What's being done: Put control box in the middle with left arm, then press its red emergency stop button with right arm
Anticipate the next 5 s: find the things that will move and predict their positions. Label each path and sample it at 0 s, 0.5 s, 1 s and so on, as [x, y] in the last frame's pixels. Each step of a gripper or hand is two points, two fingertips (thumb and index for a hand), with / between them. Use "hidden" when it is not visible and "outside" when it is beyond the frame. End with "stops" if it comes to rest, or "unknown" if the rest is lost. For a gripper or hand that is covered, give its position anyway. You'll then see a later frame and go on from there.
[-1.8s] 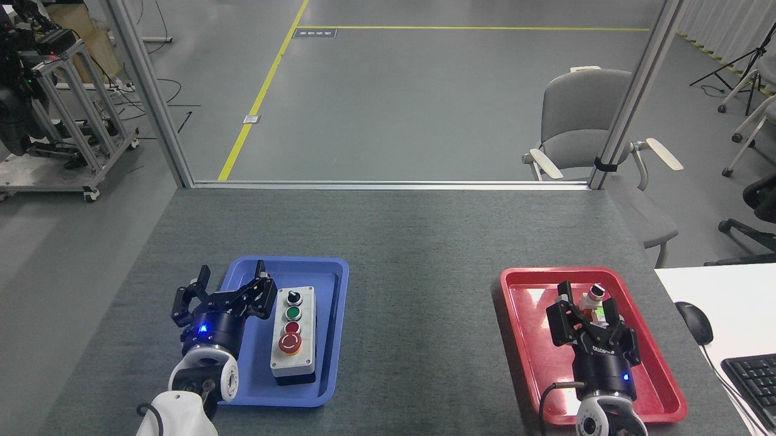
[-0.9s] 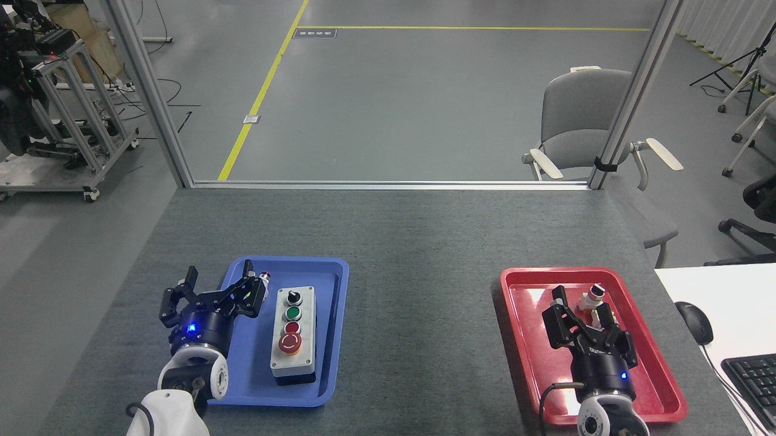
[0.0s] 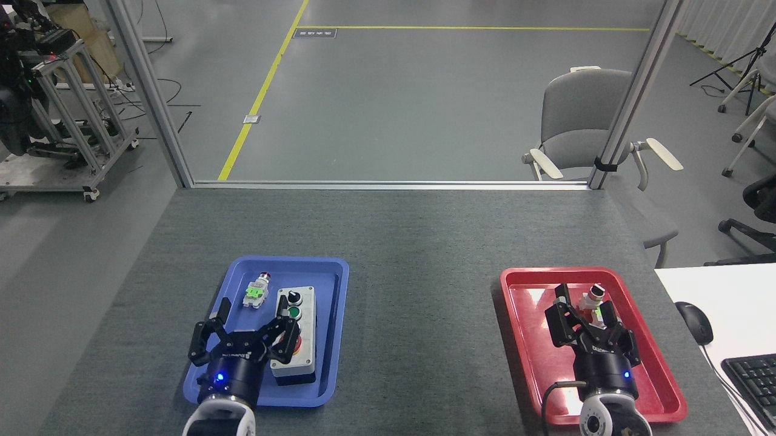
grey control box with buttons: [293, 334] [293, 334] [293, 334] [293, 334] [293, 334] [296, 331] [303, 308] [353, 279] [401, 306] [397, 329] [407, 336]
left robot hand: [284, 298]/[226, 300] [316, 332]/[258, 332] [330, 351]/[273, 352] [320, 349]/[264, 351] [318, 353]/[265, 356] [318, 356]/[268, 362] [326, 339]/[273, 345] [375, 312]/[321, 315] [421, 343]/[366, 337] [419, 361]/[366, 360] [431, 362]/[376, 362]
right robot hand: [550, 310]/[561, 286] [550, 310]/[561, 287] [550, 310]/[561, 287] [551, 311]/[562, 287] [552, 312]/[563, 289] [550, 313]/[562, 290] [549, 314]/[561, 291] [551, 314]/[562, 291] [559, 313]/[571, 290] [566, 314]/[578, 289] [566, 314]/[578, 292]
robot's left gripper: [227, 301]/[279, 298] [277, 349]/[329, 347] [271, 352]/[321, 349] [265, 350]/[315, 346] [265, 354]/[311, 350] [284, 355]/[293, 354] [296, 333]/[296, 333] [350, 292]/[350, 292] [396, 322]/[396, 322] [392, 353]/[392, 353] [380, 360]/[427, 363]
robot's right gripper: [602, 299]/[561, 285] [603, 300]/[561, 286] [603, 299]/[562, 285] [603, 300]/[561, 286] [604, 302]/[562, 288] [603, 302]/[562, 288] [603, 303]/[561, 289] [603, 304]/[561, 290] [611, 303]/[569, 288] [620, 304]/[578, 289] [621, 305]/[579, 289]

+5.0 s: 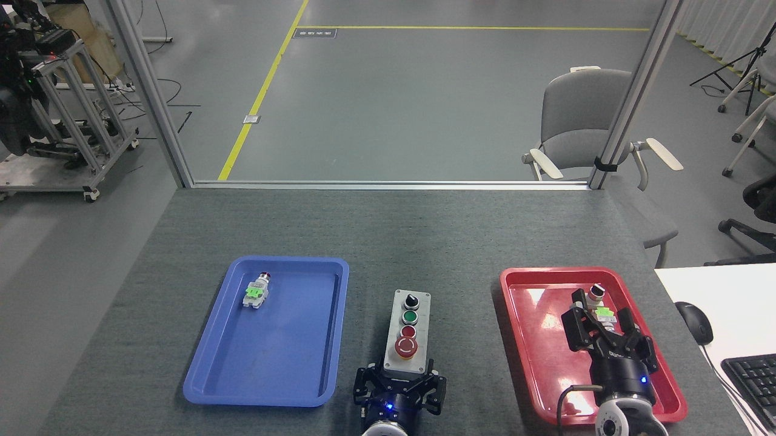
left robot hand: [432, 362]/[377, 362] [436, 334]/[382, 331] [359, 271]/[306, 274] [269, 254]/[220, 256] [215, 266]/[164, 268] [241, 273]/[187, 275] [271, 290]/[219, 294] [278, 300]/[227, 305] stops
right robot hand: [566, 314]/[578, 292] [576, 309]/[588, 287] [550, 307]/[558, 277] [476, 328]/[474, 302] [428, 337]/[422, 315] [418, 342]/[409, 322] [416, 347]/[407, 328] [415, 349]/[406, 329] [450, 318]/[444, 293] [510, 302]/[510, 273] [548, 310]/[553, 284]
robot's left gripper: [381, 357]/[428, 360] [383, 330]/[431, 332] [309, 274]/[357, 268] [198, 237]/[243, 232] [166, 271]/[212, 269] [181, 271]/[229, 267] [218, 296]/[265, 291] [230, 305]/[275, 299] stops
robot's right gripper: [621, 305]/[579, 289] [606, 288]/[598, 286] [563, 275]/[563, 275] [460, 300]/[460, 300] [414, 314]/[414, 314] [407, 324]/[407, 324] [405, 329]/[405, 329] [404, 337]/[404, 337] [455, 276]/[420, 287] [566, 268]/[530, 268] [596, 288]/[552, 284]

